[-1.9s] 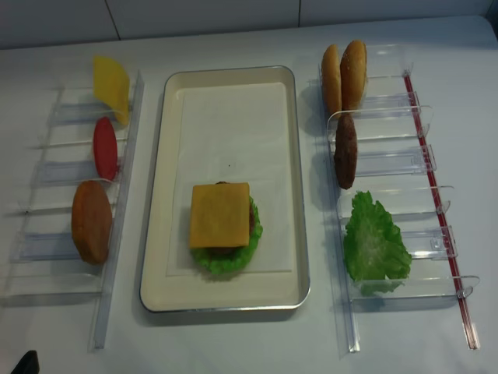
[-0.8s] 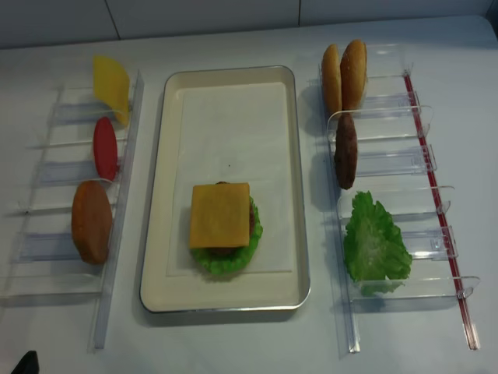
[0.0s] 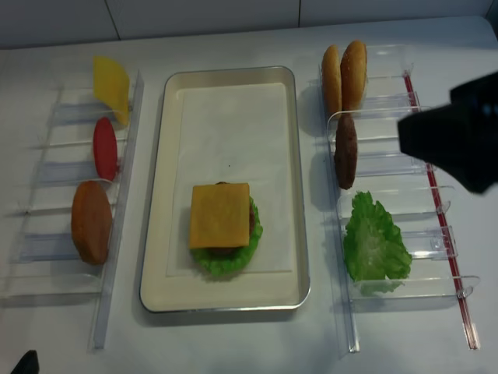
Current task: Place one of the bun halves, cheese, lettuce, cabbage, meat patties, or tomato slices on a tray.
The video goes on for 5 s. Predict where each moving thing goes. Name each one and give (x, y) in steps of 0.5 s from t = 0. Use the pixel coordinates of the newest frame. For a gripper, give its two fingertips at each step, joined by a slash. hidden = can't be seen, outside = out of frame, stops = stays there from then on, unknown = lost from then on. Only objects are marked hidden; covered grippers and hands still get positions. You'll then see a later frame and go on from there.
sesame bun top: (332, 80) (332, 80) (332, 80) (332, 80) (332, 80) (332, 80) (332, 80) (332, 80) (333, 81) (334, 77) (337, 45)
right gripper: (399, 132)/(403, 143) (354, 58)/(360, 66) (303, 76)/(323, 76) (310, 62)/(345, 56) (313, 58)/(352, 51) (312, 66)/(348, 60) (314, 70)/(345, 64) (319, 68)/(343, 64) (322, 71)/(343, 66) (323, 65)/(344, 61) (324, 26)/(349, 23)

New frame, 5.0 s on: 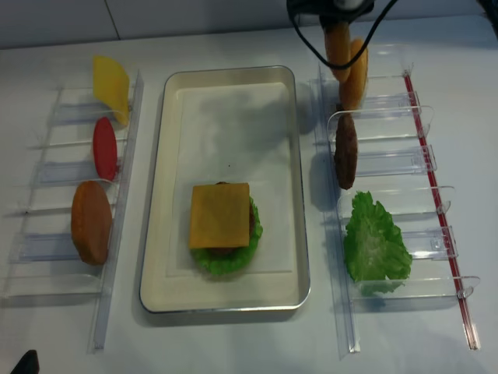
sesame bun top: (337, 45) (355, 13) (351, 7) (336, 83) (294, 150) (248, 182) (229, 192) (220, 200) (220, 205) (221, 209) (222, 211)
right gripper: (324, 26)/(349, 23) outside outside (318, 78)/(336, 87) (285, 126)/(305, 136) (244, 156)/(265, 166) (228, 163)/(248, 174) (220, 167)/(239, 180) (218, 170)/(238, 184) (218, 170)/(240, 185) (227, 161)/(254, 176)

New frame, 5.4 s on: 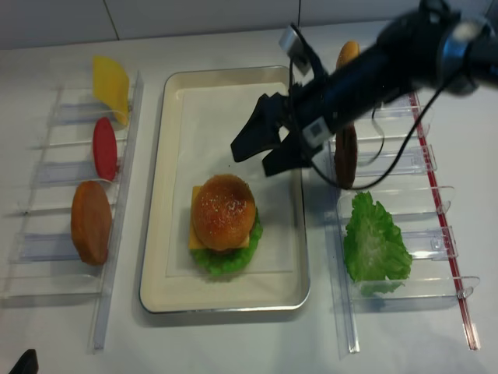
right gripper: (234, 153)/(265, 168) (256, 83)/(300, 82) (330, 26)/(393, 8) (393, 73)/(428, 70) outside outside outside outside outside outside outside

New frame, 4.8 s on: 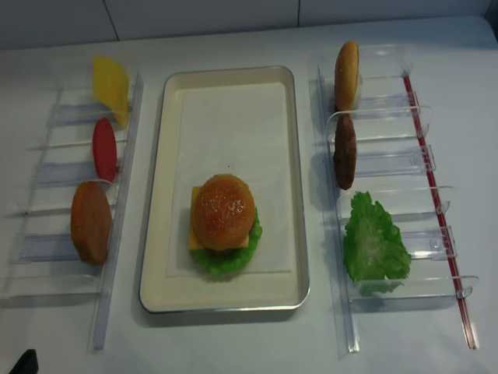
left gripper: (33, 350)/(36, 357) (34, 345)/(37, 355) (34, 340)/(39, 353) (35, 336)/(40, 351) stops

